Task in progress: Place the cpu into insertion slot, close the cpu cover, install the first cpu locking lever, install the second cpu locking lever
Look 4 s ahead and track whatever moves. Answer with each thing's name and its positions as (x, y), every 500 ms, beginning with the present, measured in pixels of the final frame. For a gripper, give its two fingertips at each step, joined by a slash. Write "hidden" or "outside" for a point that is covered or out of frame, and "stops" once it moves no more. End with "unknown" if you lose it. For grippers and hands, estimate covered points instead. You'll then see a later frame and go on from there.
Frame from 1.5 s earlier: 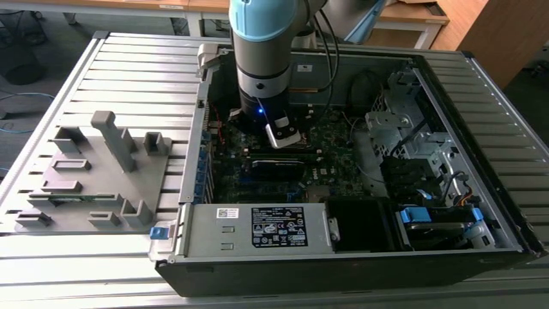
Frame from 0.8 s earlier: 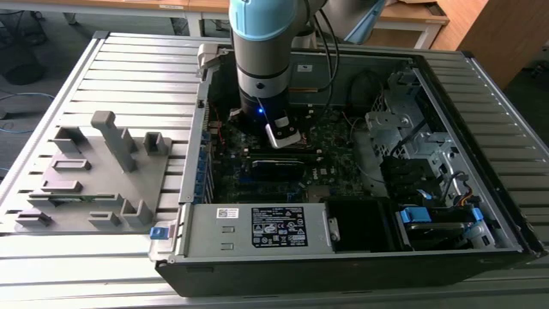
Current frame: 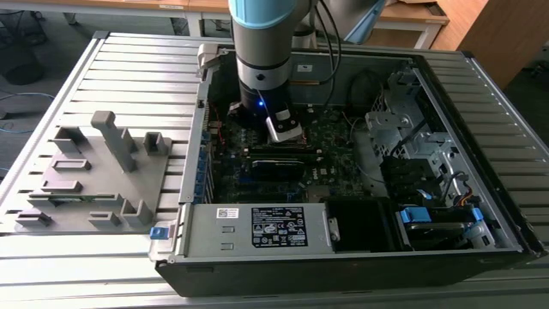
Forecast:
gripper: (269, 140)/(269, 140) (269, 138)/(269, 138) (270, 138)/(269, 138) (277, 138)/(276, 138) (284, 137)/(284, 137) (290, 137)/(290, 137) (290, 134)/(290, 134) (290, 130)/(289, 130) (289, 129)/(289, 129)

